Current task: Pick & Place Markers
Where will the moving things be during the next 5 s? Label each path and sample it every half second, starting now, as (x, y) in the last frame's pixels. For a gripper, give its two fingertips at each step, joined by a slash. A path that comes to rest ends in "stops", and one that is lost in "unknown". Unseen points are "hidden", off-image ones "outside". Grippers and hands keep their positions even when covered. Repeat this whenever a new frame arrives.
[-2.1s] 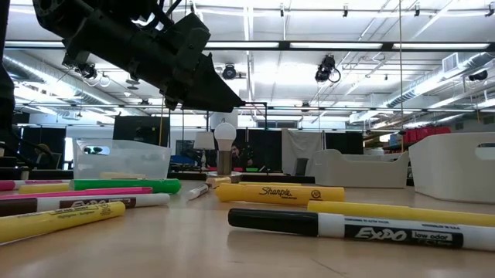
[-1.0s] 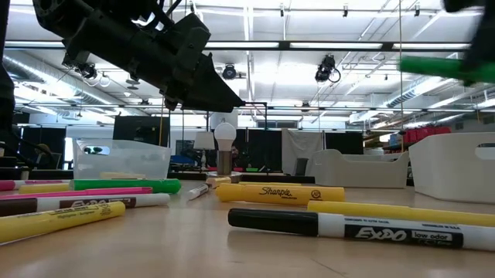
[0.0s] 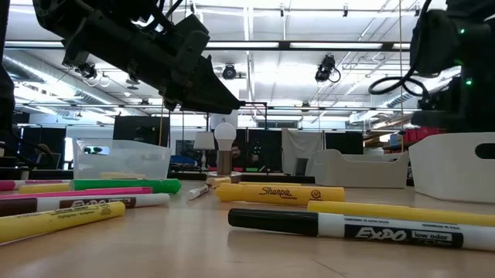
yellow highlighter: (51, 188) (51, 188) (51, 188) (51, 188) (51, 188) (45, 188) (39, 187) (60, 166) (106, 114) (113, 135) (114, 164)
robot's left gripper: (231, 111)/(239, 107) (232, 111)/(239, 106) (232, 111)/(240, 106) (202, 32)/(202, 14) (67, 107)/(67, 98) (74, 162)/(86, 158) (74, 194)/(81, 196) (110, 155)/(112, 155) (132, 98)/(135, 98) (131, 149)/(134, 149) (128, 167)/(131, 167)
robot's right gripper: (471, 177)/(478, 177) (457, 179)/(474, 178) (388, 97)/(405, 107) (296, 8)/(298, 36) (282, 60)/(285, 84) (281, 56)/(283, 81) (281, 56)/(283, 81) (282, 57)/(284, 81) (279, 60)/(282, 83) stops

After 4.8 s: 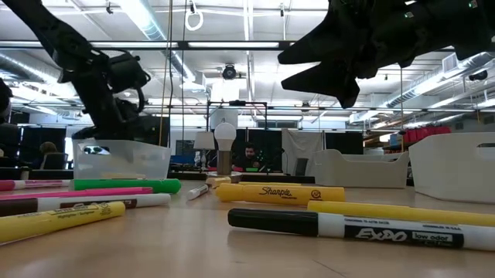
yellow highlighter: (111, 158) (118, 173) stops
orange Sharpie highlighter: (279, 195) (279, 195) (279, 195) (279, 195) (279, 195) (279, 195) (279, 195) (279, 195) (278, 195) (275, 195) (371, 157)
robot's left gripper: (129, 162)/(132, 161) (127, 176)/(132, 176) (127, 165)/(139, 164) (163, 99)/(169, 93) (169, 46)/(169, 40) (168, 108)/(170, 107) (183, 99)/(187, 96) (187, 94)/(190, 91) stops
robot's right gripper: (279, 61)/(282, 85) (279, 62)/(282, 85) (278, 63)/(281, 86) (277, 64)/(281, 86) (282, 81)/(286, 100) (274, 94)/(280, 111) (334, 147)/(318, 154) (327, 156)/(314, 159) (329, 206)/(314, 202) (323, 205)/(320, 204) (401, 73)/(395, 80)

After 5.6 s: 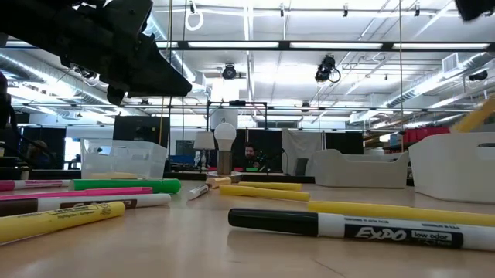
orange Sharpie highlighter: (481, 114) (493, 152) hidden hidden hidden hidden hidden hidden hidden hidden hidden
pink-capped Expo marker: (32, 185) (32, 185) (32, 185) (32, 185) (32, 185) (32, 185) (32, 184) (114, 118) (164, 76) (192, 51) (240, 42)
robot's left gripper: (188, 92)/(191, 88) (188, 92)/(192, 88) (188, 92)/(192, 88) (191, 25)/(190, 19) (68, 95)/(65, 91) (2, 179)/(18, 180) (14, 190)/(17, 190) (103, 121)/(105, 119) (206, 43)/(207, 40) (215, 37)/(217, 34) (214, 44)/(218, 36)
robot's right gripper: outside outside outside (394, 61)/(400, 69) (348, 6)/(346, 24) (353, 26)/(351, 42) (352, 23)/(350, 40) (320, 51)/(325, 65) (228, 7)/(234, 31) (226, 3)/(231, 25) (232, 13)/(233, 15)

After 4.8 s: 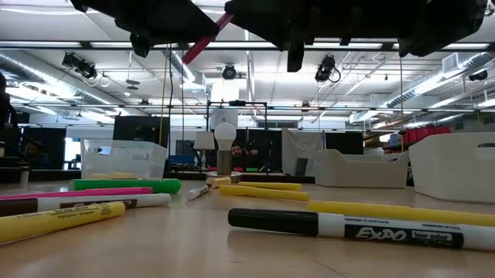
pink-capped Expo marker: (210, 35) (299, 56) (343, 143) hidden hidden hidden hidden hidden hidden hidden hidden
yellow highlighter: (270, 186) (270, 186) (270, 186) (270, 186) (270, 186) (270, 186) (270, 186) (267, 164) (261, 127) (256, 90) (249, 77)
robot's left gripper: (215, 38)/(218, 32) (210, 57)/(217, 44) (213, 60)/(219, 46) (213, 60)/(219, 47) (213, 60)/(219, 47) (212, 62)/(218, 49) (212, 63)/(218, 50) (211, 65)/(217, 52) (211, 66)/(216, 54) (232, 98)/(232, 97) (243, 94)/(246, 93)
robot's right gripper: (227, 11)/(228, 16) (297, 52)/(298, 52) (340, 141)/(340, 141) (357, 168)/(356, 166) (358, 138)/(358, 135) (309, 69)/(309, 70) (281, 135)/(283, 136) (286, 190)/(292, 186) (311, 191)/(311, 190) (293, 106)/(292, 106) (285, 95)/(285, 96)

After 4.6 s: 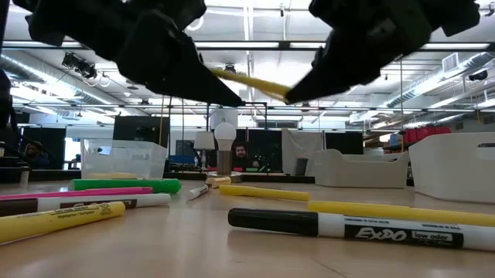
yellow highlighter: (254, 83) (249, 78) (250, 78) (195, 102) (140, 133) (121, 152) (115, 163) (114, 170) (113, 176) stops
green highlighter: (125, 186) (125, 186) (125, 186) (125, 186) (125, 186) (125, 186) (125, 186) (125, 186) (124, 186) (119, 186) (113, 186)
robot's left gripper: (238, 103)/(238, 104) (244, 94)/(246, 92) (249, 84)/(250, 83) (192, 98)/(193, 98) (131, 132)/(134, 132) (123, 143)/(127, 145) (119, 149)/(125, 153) (133, 114)/(145, 116) (163, 66)/(167, 59) (136, 145)/(141, 146) (125, 177)/(129, 182)

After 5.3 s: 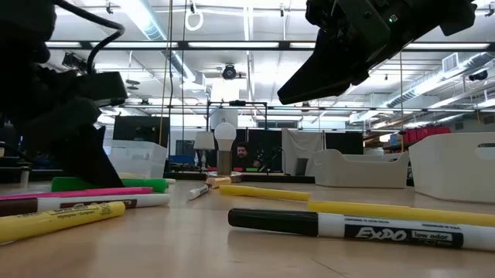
green highlighter: (110, 185) (161, 130) (213, 75) (273, 84) (334, 92) (427, 104) hidden hidden hidden hidden hidden
robot's left gripper: (113, 197)/(116, 200) (187, 130)/(188, 131) (231, 75)/(233, 74) (230, 75)/(233, 74) (226, 90)/(235, 87) (228, 95)/(238, 91) (228, 95)/(238, 91) (228, 95)/(238, 91) (228, 95)/(238, 91) (193, 132)/(207, 132) (191, 159)/(215, 153)
robot's right gripper: (280, 95)/(281, 100) (279, 94)/(278, 99) (226, 63)/(232, 75) (229, 59)/(231, 65) (315, 80)/(315, 82) (440, 101)/(441, 100) (451, 159)/(452, 156) (456, 167)/(459, 161) (395, 108)/(399, 111) (321, 58)/(322, 74) (329, 86)/(331, 101)

